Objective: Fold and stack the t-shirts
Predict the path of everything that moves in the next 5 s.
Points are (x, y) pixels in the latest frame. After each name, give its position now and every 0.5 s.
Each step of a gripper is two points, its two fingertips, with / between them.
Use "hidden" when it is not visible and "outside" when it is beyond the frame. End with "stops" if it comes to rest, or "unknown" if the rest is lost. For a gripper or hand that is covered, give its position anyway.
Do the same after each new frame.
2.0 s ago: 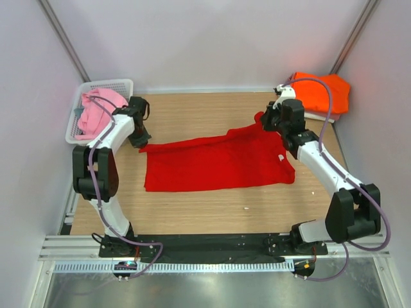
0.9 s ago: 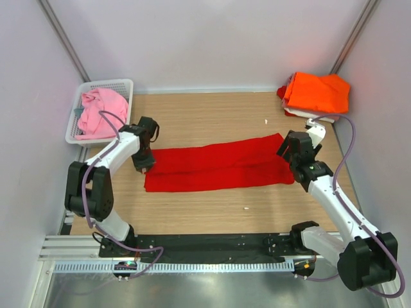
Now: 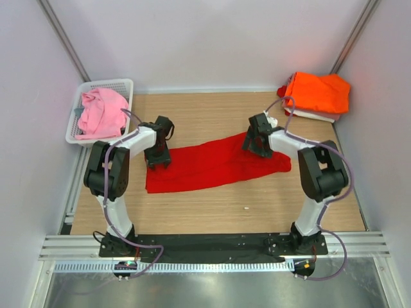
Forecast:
red t-shirt: (217, 164) (209, 156) (207, 162) (208, 162) (208, 162) (208, 162) (208, 162) (209, 162) (210, 162) (210, 156) (209, 144)
robot's left gripper: (155, 170)/(165, 168) (180, 204)/(190, 202) (205, 213)/(218, 212) (148, 159)/(168, 156) (168, 199)/(181, 196) (172, 215)/(184, 212) (175, 219)/(187, 216) (183, 221)/(191, 219) (189, 222)/(189, 222) (194, 200)/(194, 200) (189, 167)/(189, 167)
robot's right gripper: (246, 150)/(262, 155) (209, 109)/(223, 114) (196, 110)/(209, 113) (208, 111)/(222, 113) (226, 156)/(241, 160) (233, 210)/(241, 212) (230, 217)/(233, 218) (235, 217)/(235, 217) (238, 216)/(238, 216) (231, 199)/(231, 199) (233, 164)/(233, 164)

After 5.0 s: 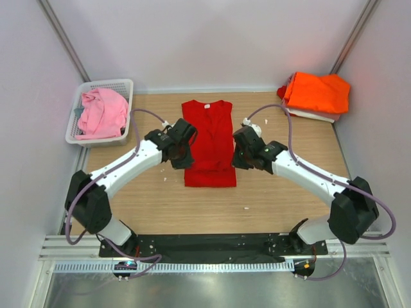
red t-shirt: (209, 144) (208, 142) (208, 141) (208, 141) (208, 141) (208, 141) (211, 142) (212, 154) (213, 155) (217, 147) (216, 143)
robot's left gripper: (189, 167)/(189, 167) (187, 153)/(187, 153) (183, 127)/(192, 124) (170, 157)/(181, 153) (174, 182)/(184, 178) (179, 181)/(188, 176) (190, 178)/(190, 178) (188, 192)/(188, 192) (185, 173)/(185, 173) (188, 143)/(188, 143) (172, 135)/(181, 131)
robot's right gripper: (233, 164)/(233, 164) (232, 149)/(232, 149) (227, 134)/(242, 137) (229, 160)/(245, 165) (228, 172)/(235, 175) (232, 176)/(232, 176) (232, 177)/(232, 177) (235, 191)/(235, 191) (240, 170)/(240, 170) (243, 137)/(243, 137) (233, 126)/(251, 132)

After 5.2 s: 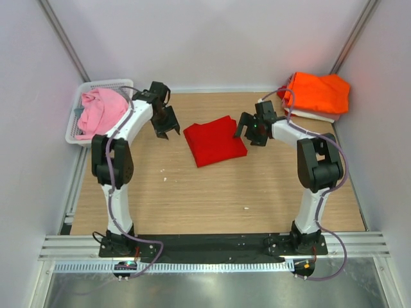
red t-shirt: (215, 141) (215, 141) (214, 142) (211, 144) (206, 147) (206, 147) (203, 146) (210, 134) (236, 114) (262, 100) (281, 87)
robot's left gripper: (169, 138)/(179, 134) (166, 141)/(175, 138) (162, 146)/(171, 142) (154, 143)/(163, 141) (152, 150)/(161, 148) (152, 151)/(161, 150) (152, 151)/(160, 149) (141, 168)/(150, 166) (137, 175)/(146, 173) (134, 174)/(143, 171) (132, 174)/(141, 171)
robot's right gripper: (235, 137)/(251, 144) (222, 160)/(238, 165) (246, 143)/(249, 144) (227, 162)/(229, 162) (239, 147)/(254, 155) (228, 138)/(239, 146) (225, 144)/(225, 144) (224, 122)/(225, 122) (245, 93)/(245, 93) (268, 83)/(268, 83) (284, 76)/(284, 76)

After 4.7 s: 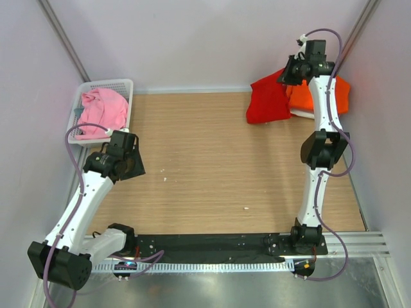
red t-shirt: (269, 98) (287, 81) (304, 69) (305, 70) (296, 77) (314, 87) (316, 89) stops
robot's right gripper: (277, 81)/(277, 81) (288, 68)/(288, 68) (319, 52)/(320, 52) (313, 51)/(314, 51) (312, 56)/(312, 56) (334, 73)/(334, 73) (344, 76)/(345, 76) (344, 77)/(358, 85) (365, 68)/(381, 85) (348, 56)/(349, 58) (231, 107)/(247, 109)

